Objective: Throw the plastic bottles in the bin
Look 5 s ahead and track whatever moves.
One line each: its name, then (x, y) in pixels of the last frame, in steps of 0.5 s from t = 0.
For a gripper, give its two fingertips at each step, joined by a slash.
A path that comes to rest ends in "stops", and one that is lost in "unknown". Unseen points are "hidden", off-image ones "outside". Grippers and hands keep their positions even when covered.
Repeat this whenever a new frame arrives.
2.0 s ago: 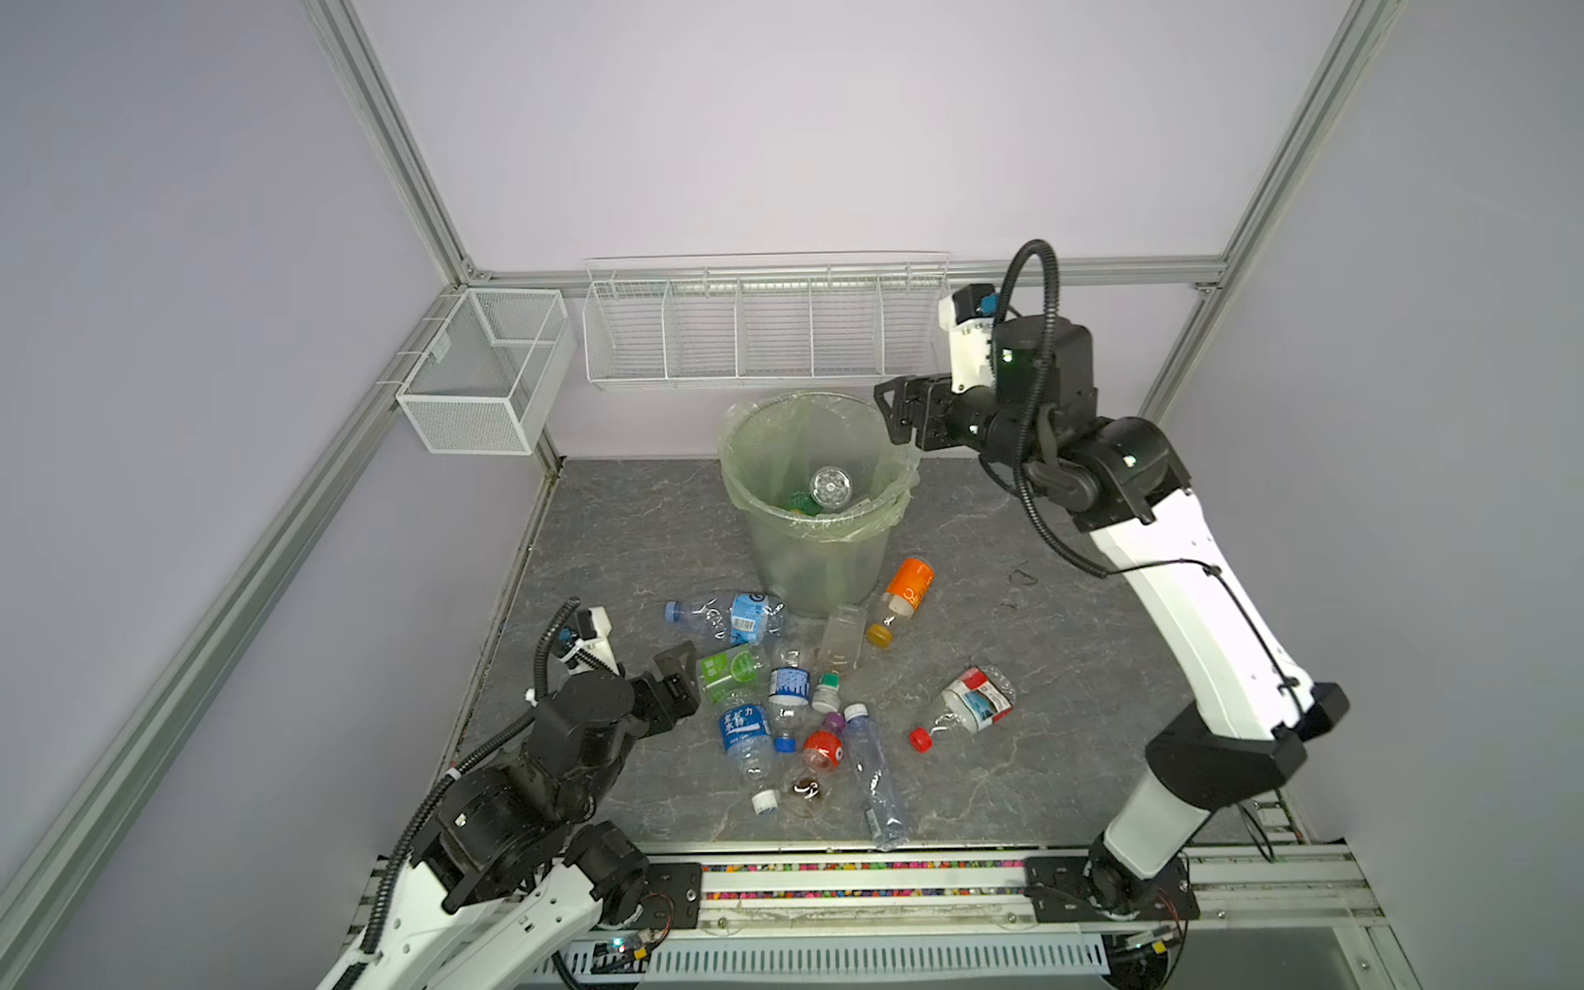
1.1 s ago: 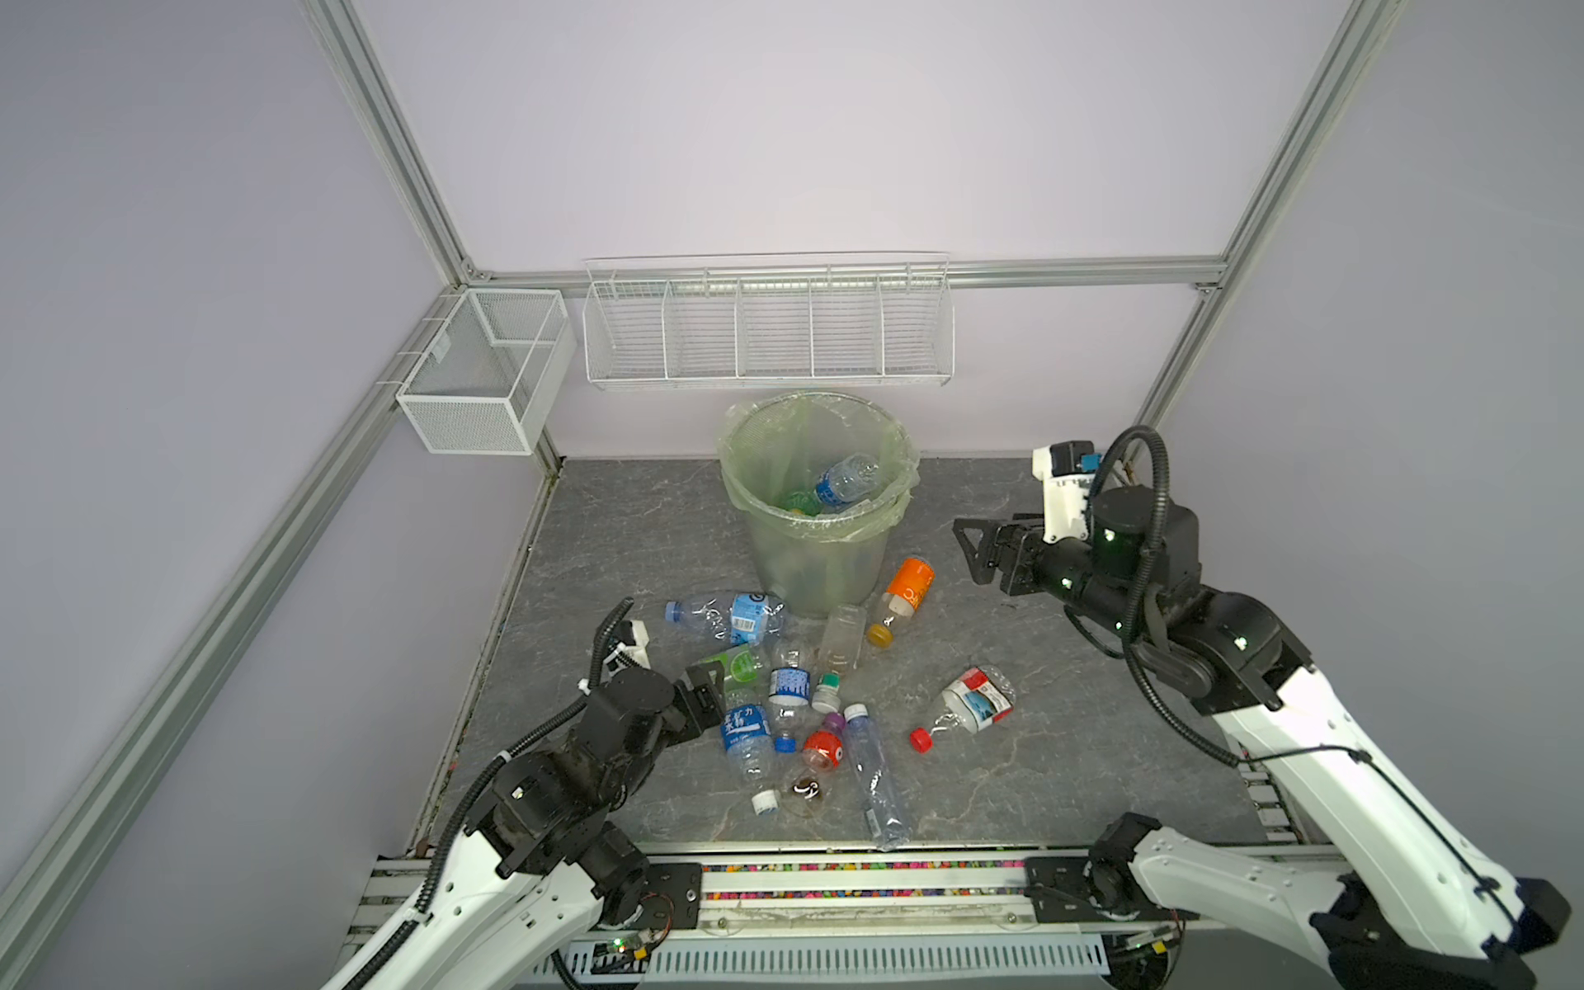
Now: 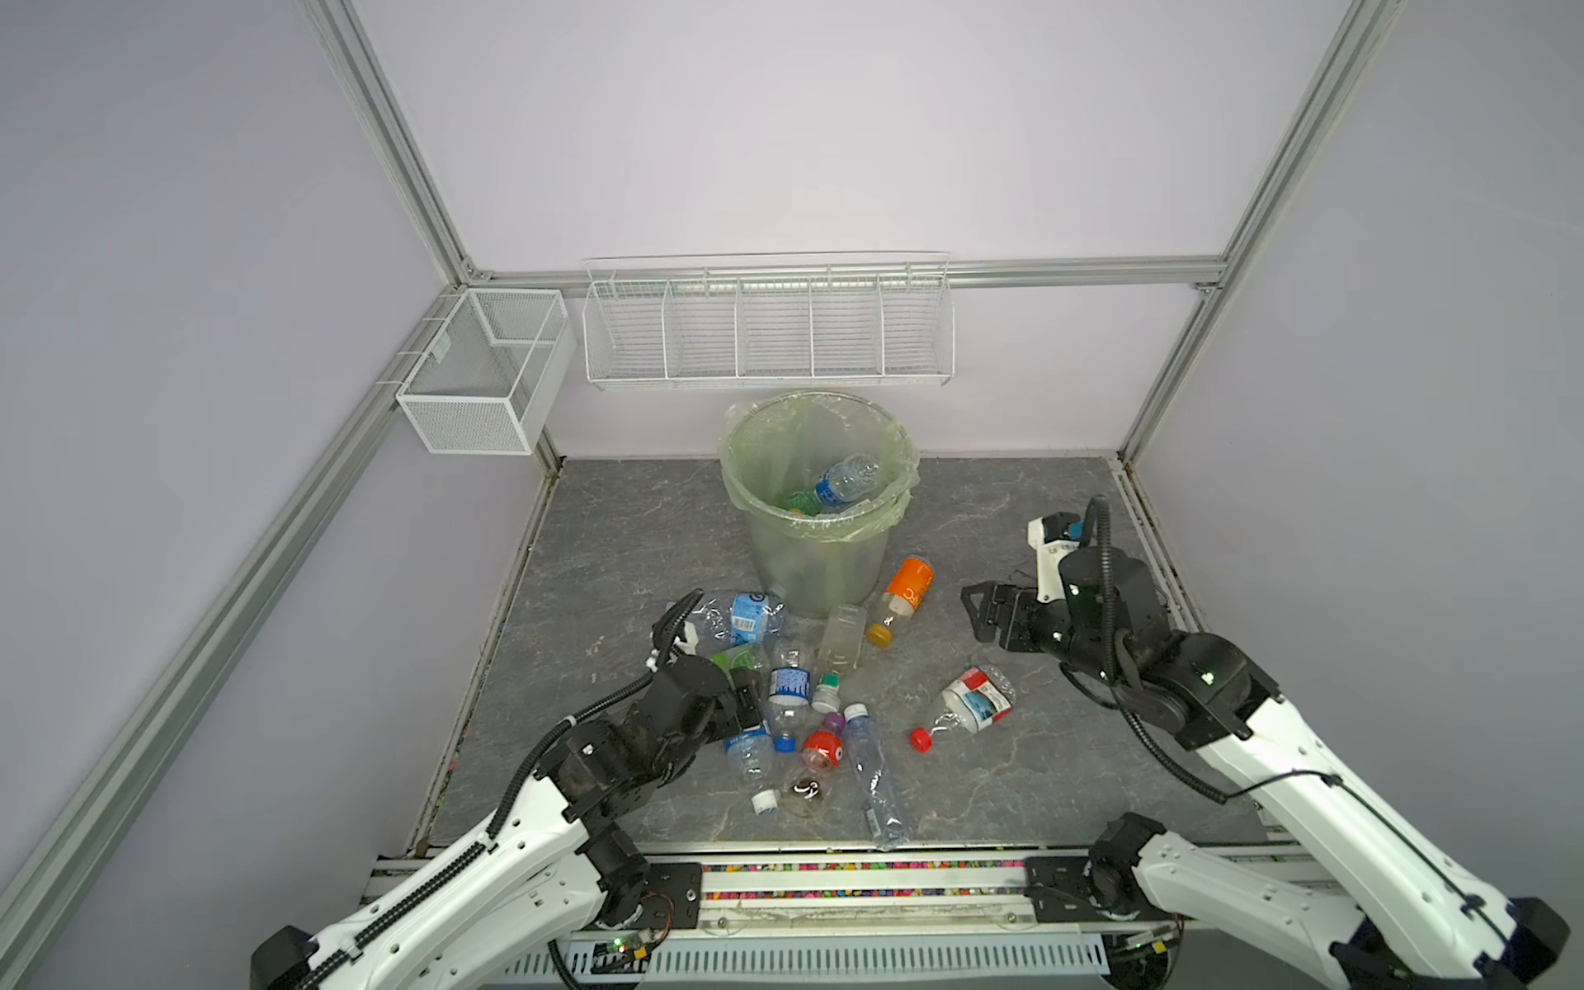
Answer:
clear square bottle: (837, 656) (837, 656) (837, 656) (837, 656) (837, 656) (837, 656) (840, 655) (844, 654) (847, 652) (850, 645) (856, 622)
left gripper: (738, 671)/(757, 693) (785, 656)/(807, 678) (822, 636)/(844, 663) (832, 634)/(865, 655) (836, 634)/(877, 651) (837, 630)/(887, 647) (837, 629)/(886, 644) (837, 629)/(883, 642) (837, 628)/(879, 640) (838, 620)/(878, 633) (844, 601)/(885, 614)
right gripper: (963, 592)/(978, 636) (965, 599)/(983, 643) (980, 604)/(997, 653) (997, 618)/(1016, 670) (1004, 627)/(1022, 679) (1013, 633)/(1030, 687) (1019, 636)/(1036, 691) (1024, 639)/(1041, 694) stops

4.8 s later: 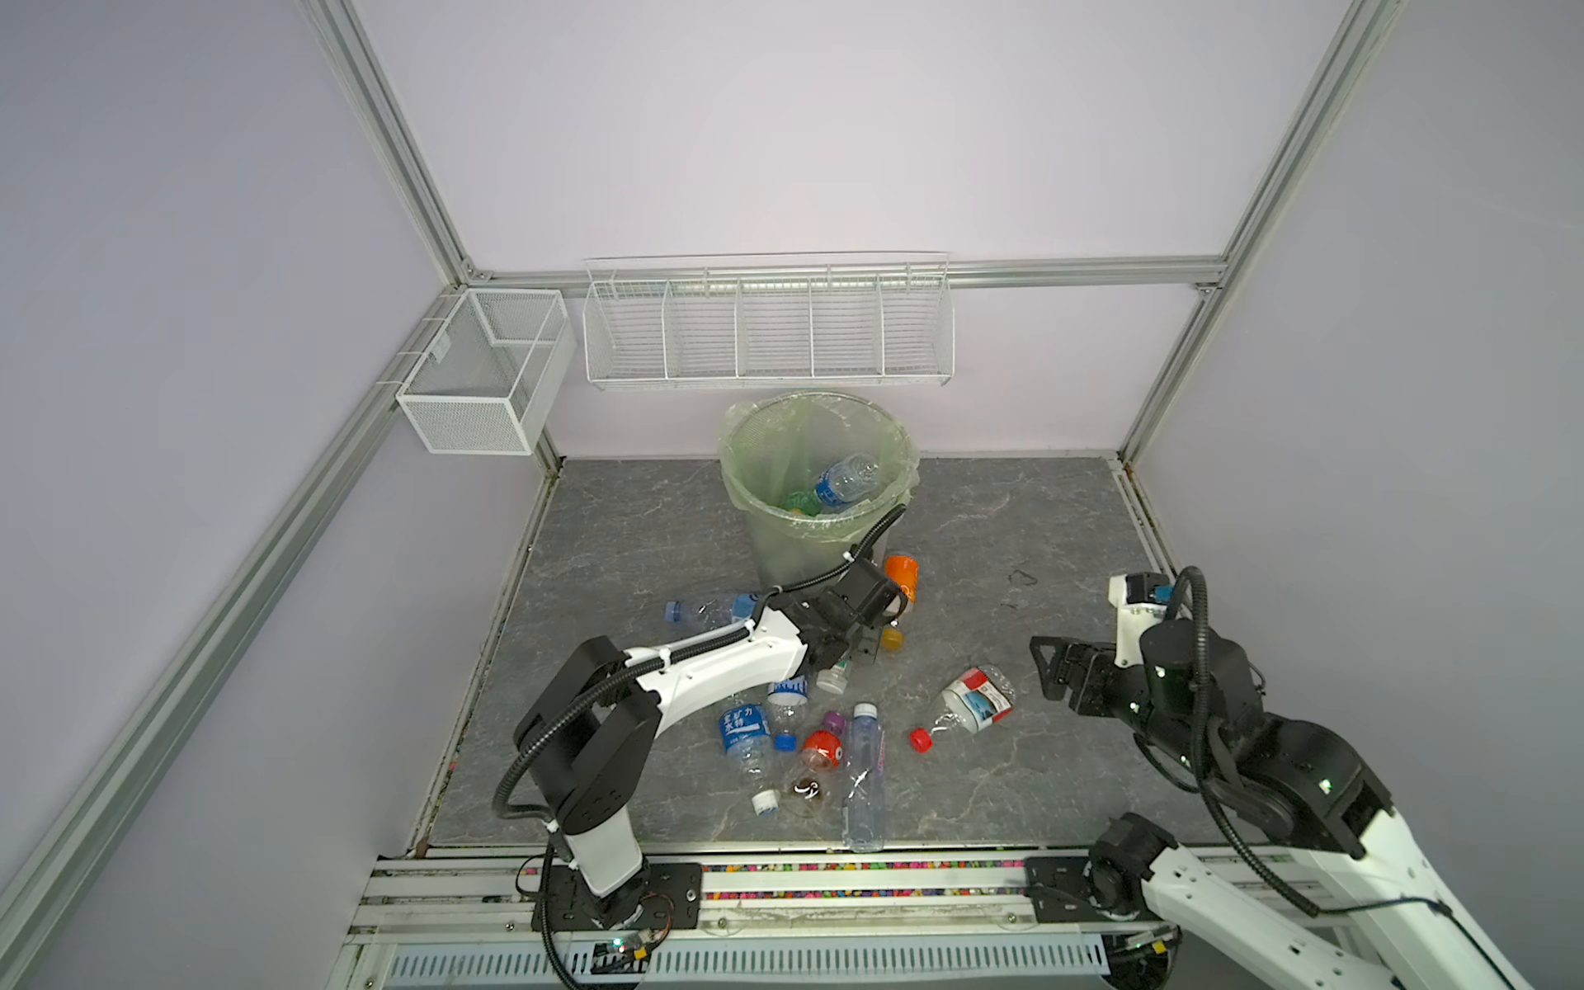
clear square bottle: (851, 636) (864, 601) (876, 566) (869, 515) (856, 455) (849, 391) (834, 406) (835, 437) (836, 469) (837, 488) (837, 488)
left gripper: (841, 611)/(881, 624) (849, 587)/(891, 600) (857, 562)/(900, 576) (844, 512)/(891, 527) (833, 457)/(887, 468) (827, 396)/(886, 401) (809, 391)/(861, 394) (764, 412)/(828, 416) (718, 433)/(795, 439) (684, 474)/(764, 483) (667, 545)/(739, 556)
right gripper: (1030, 641)/(1047, 698) (1037, 643)/(1054, 701) (1045, 645)/(1062, 704) (1049, 646)/(1067, 705) (1049, 646)/(1067, 705) (1044, 643)/(1062, 703) (1047, 643)/(1064, 703) (1034, 652)/(1053, 710) (1020, 661)/(1041, 716) (989, 686)/(1011, 737) (928, 736)/(951, 780)

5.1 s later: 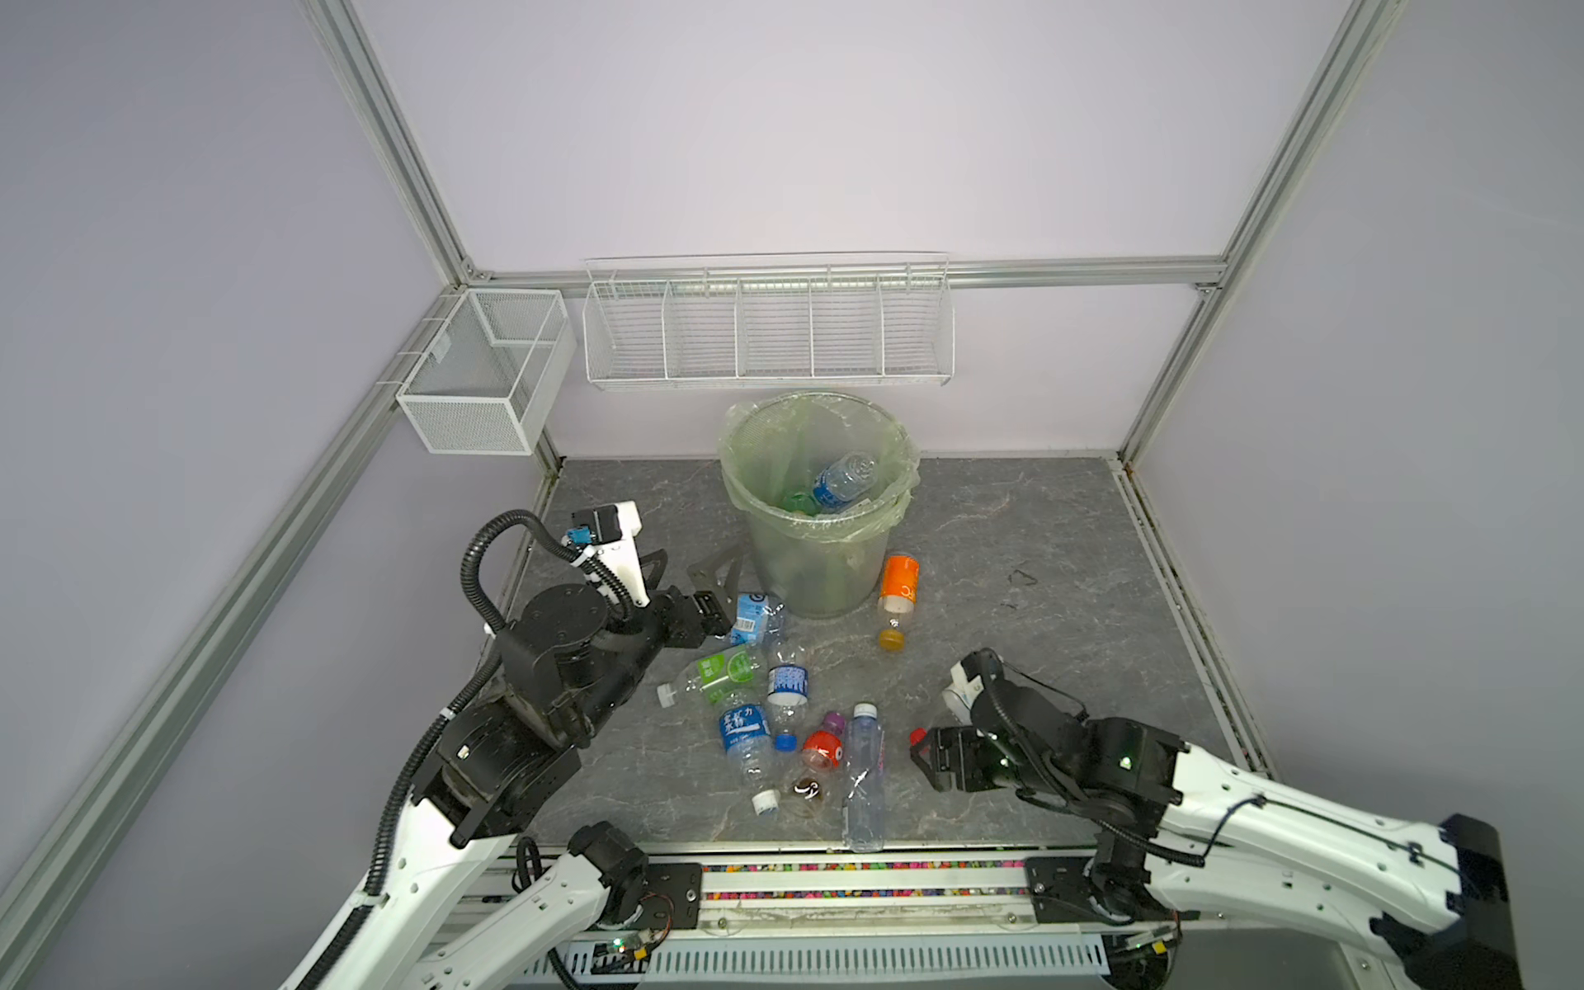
tall clear bottle with white cap: (864, 777) (864, 777) (864, 777) (867, 774) (873, 770) (878, 752) (887, 712) (906, 676) (927, 642) (913, 594) (875, 535)
left gripper: (663, 554)/(738, 562) (651, 569)/(726, 566) (642, 580)/(719, 572) (635, 582)/(712, 575) (630, 584)/(706, 576) (629, 588)/(705, 579) (637, 609)/(711, 601) (645, 633)/(716, 625) (653, 656)/(721, 649) (657, 671)/(723, 662) (660, 679)/(723, 669)
right gripper: (913, 747)/(938, 790) (866, 768)/(887, 810) (846, 784)/(875, 812) (848, 792)/(889, 801) (855, 790)/(893, 796) (860, 776)/(897, 779) (875, 739)/(910, 747) (897, 695)/(927, 712) (919, 651)/(944, 677) (906, 602)/(931, 631) (870, 549)/(899, 577)

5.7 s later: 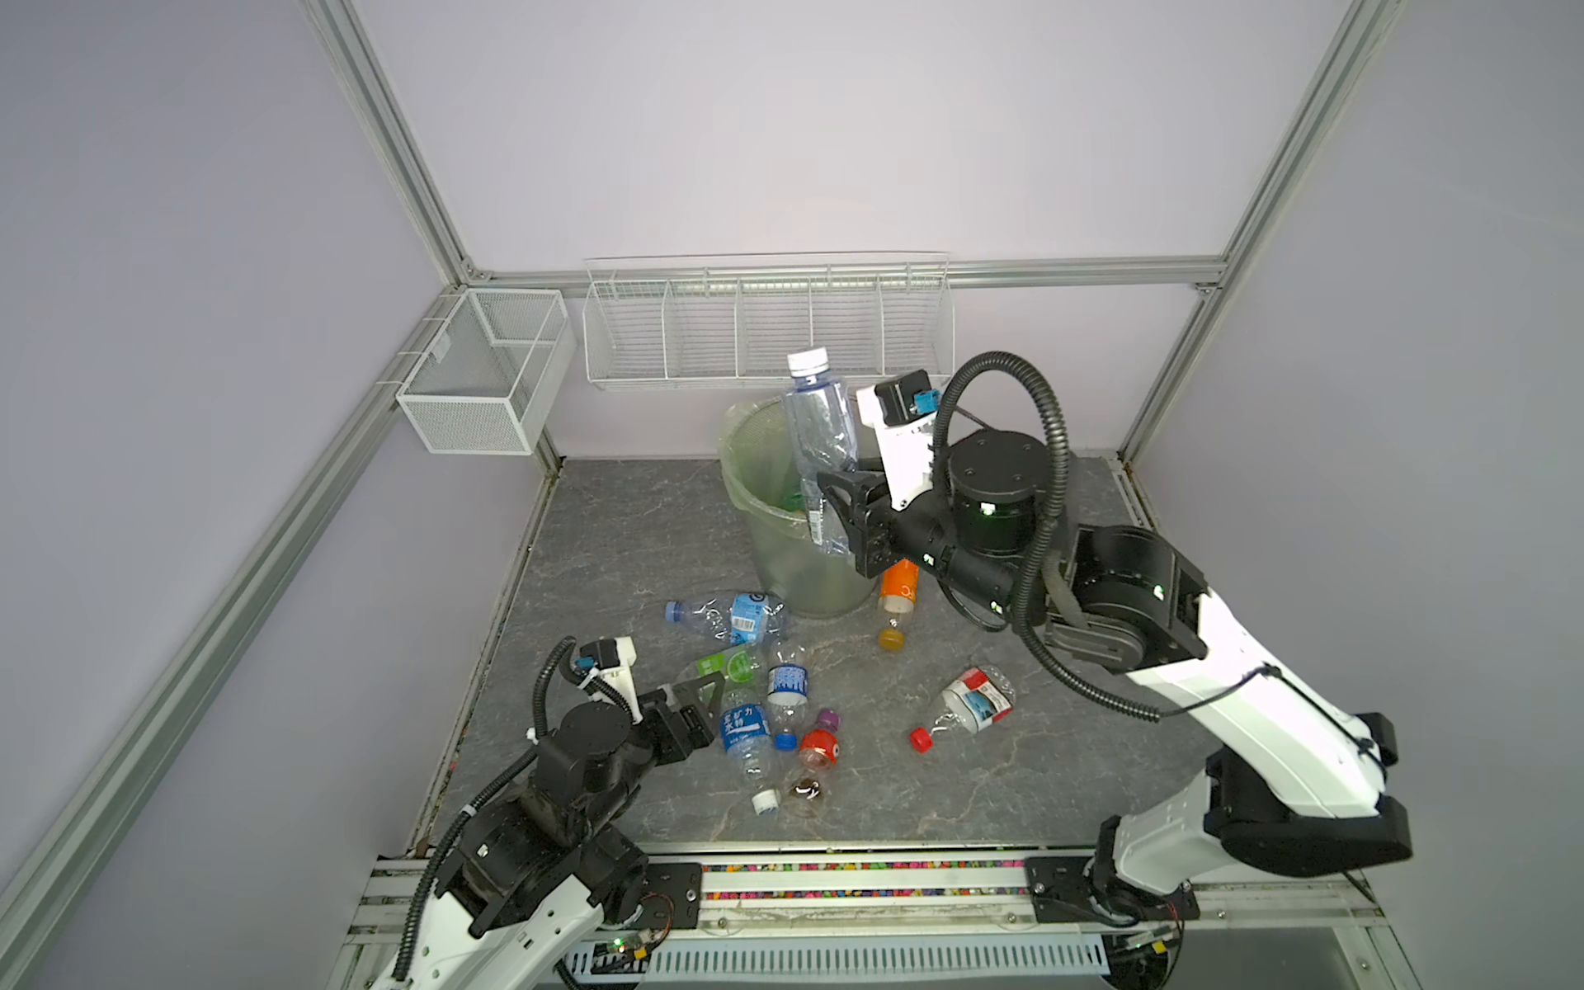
tall clear bottle with white cap: (822, 453) (812, 410) (820, 388) (822, 422) (819, 463) stops
left gripper: (663, 691)/(723, 678) (663, 691)/(723, 678) (662, 692)/(721, 680) (658, 695)/(718, 682) (662, 696)/(718, 683) (678, 691)/(725, 683) (710, 691)/(743, 693) (717, 664)/(746, 681) (713, 611)/(741, 638) (712, 584)/(730, 612) (718, 589)/(718, 627)
right gripper: (819, 475)/(854, 502) (806, 431)/(841, 456) (811, 396)/(841, 427) (808, 402)/(833, 438) (813, 433)/(837, 475) (841, 465)/(869, 512) (881, 500)/(908, 552) (891, 540)/(917, 590) (920, 574)/(943, 623) (947, 587)/(969, 639) (963, 599)/(985, 651)

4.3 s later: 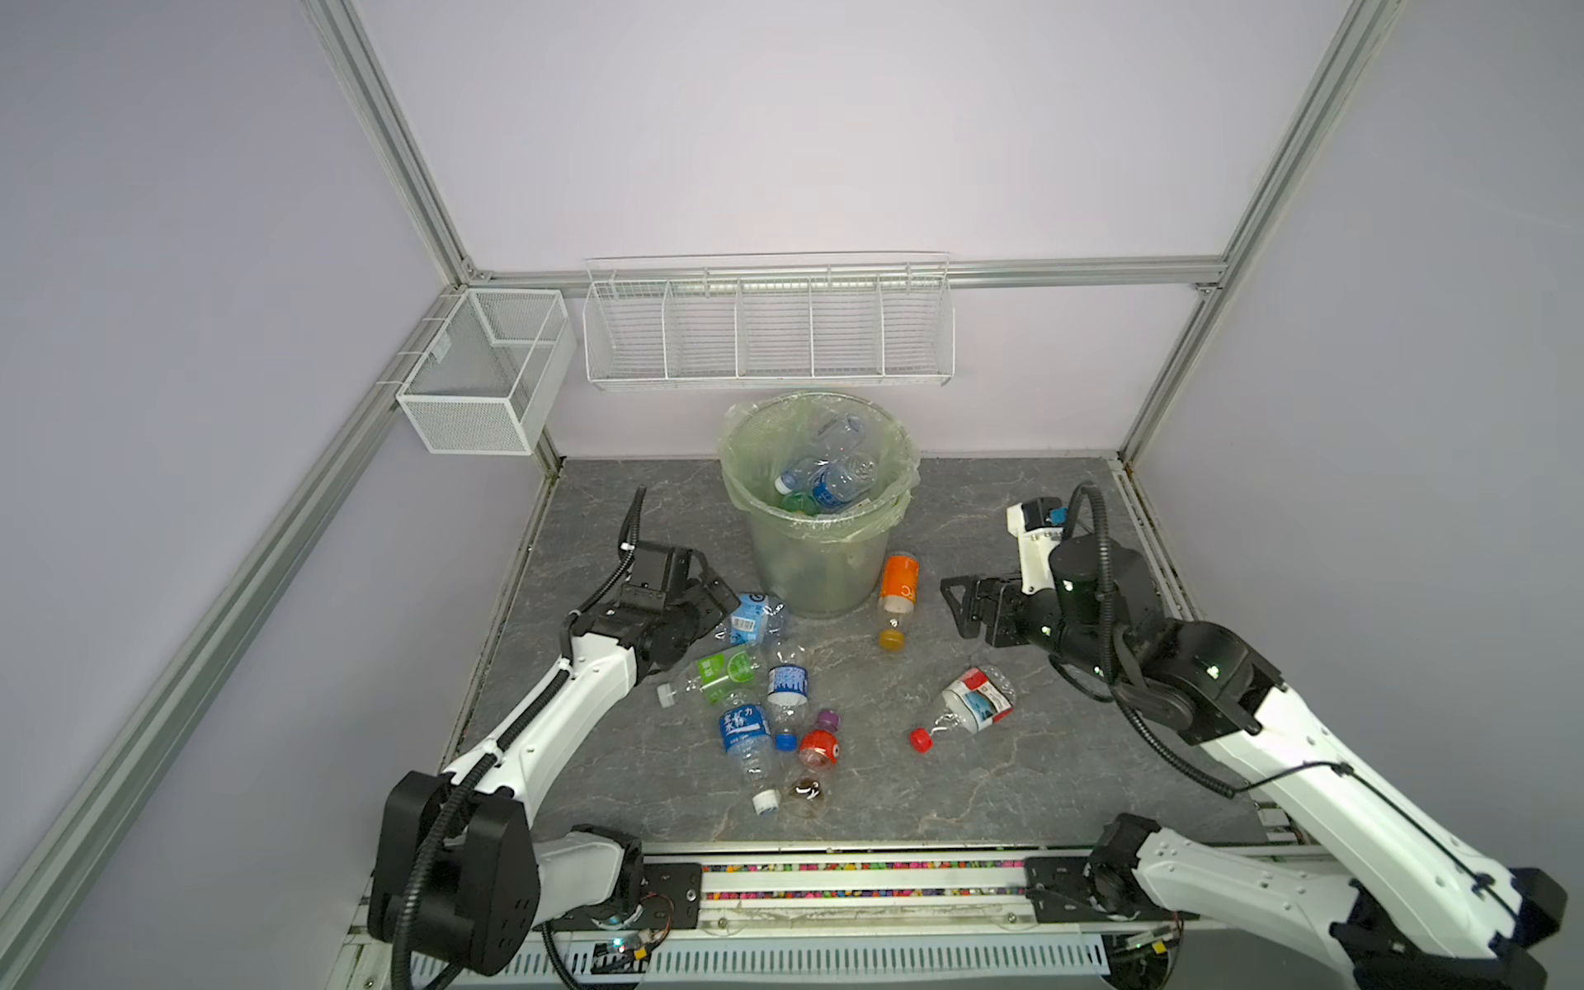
bottle with light blue label and cap: (730, 616) (730, 616) (730, 616) (730, 618) (733, 619) (735, 619) (721, 595) (685, 572) (646, 520) (629, 472) (678, 427)
left gripper: (710, 582)/(735, 606) (716, 587)/(723, 621) (721, 592)/(710, 636) (725, 598)/(700, 650) (724, 599)/(703, 643) (723, 599)/(705, 634) (706, 573)/(689, 611) (671, 550)/(654, 589) (631, 496)/(618, 533) (606, 436)/(609, 485) (667, 390)/(664, 444)
right gripper: (941, 582)/(963, 634) (956, 594)/(979, 646) (972, 606)/(995, 658) (992, 618)/(1013, 672) (1012, 628)/(1030, 684) (1030, 639)/(1047, 695) (1035, 643)/(1052, 702) (1037, 652)/(1054, 711) (1033, 661)/(1050, 717) (1026, 667)/(1041, 722) (1021, 670)/(1035, 725)

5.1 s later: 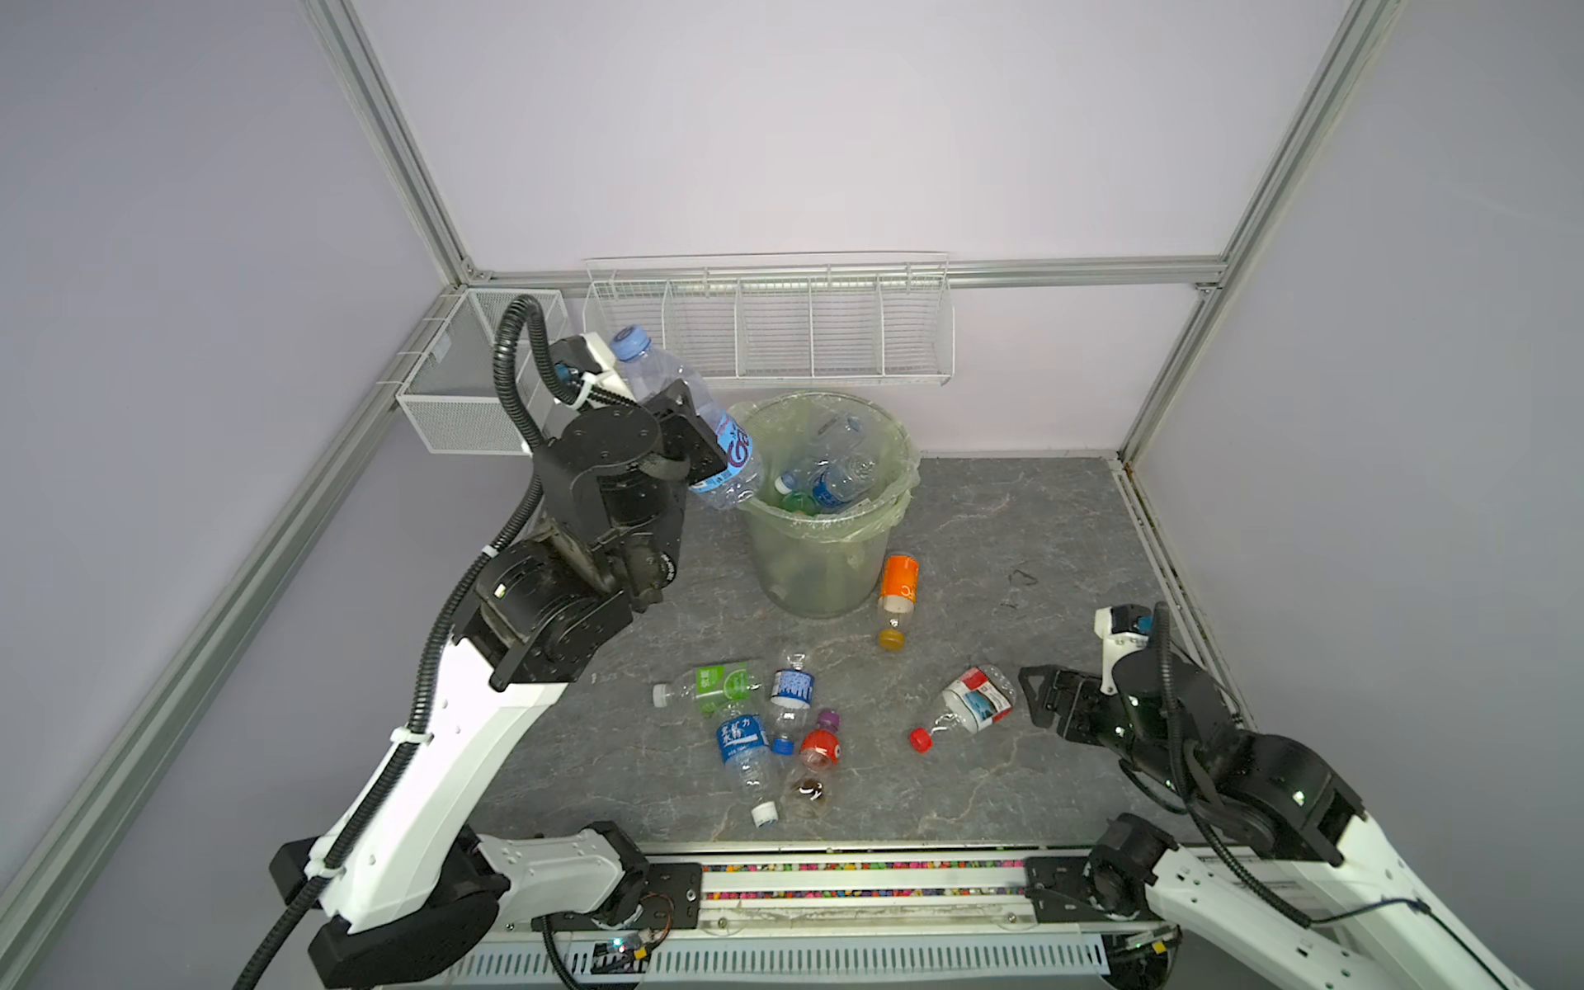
bottle with light blue label and cap: (690, 418) (746, 402) (789, 400) (809, 421) (787, 470) stops
left gripper: (683, 381)/(678, 436) (728, 387)/(748, 388) (764, 392)/(800, 382) (791, 404)/(836, 405) (791, 406)/(848, 410) (764, 409)/(818, 404) (728, 434)/(781, 419) (693, 498)/(756, 489) (684, 570)/(739, 564) (678, 627)/(731, 618) (676, 641)/(728, 631)
right gripper: (1020, 671)/(1035, 725) (1024, 675)/(1043, 731) (1033, 681)/(1050, 738) (1035, 684)/(1052, 741) (1037, 686)/(1054, 742) (1034, 686)/(1051, 742) (1027, 686)/(1043, 739) (1011, 680)/(1021, 731) (995, 675)/(1000, 723) (976, 673)/(988, 718) (960, 678)/(985, 720)

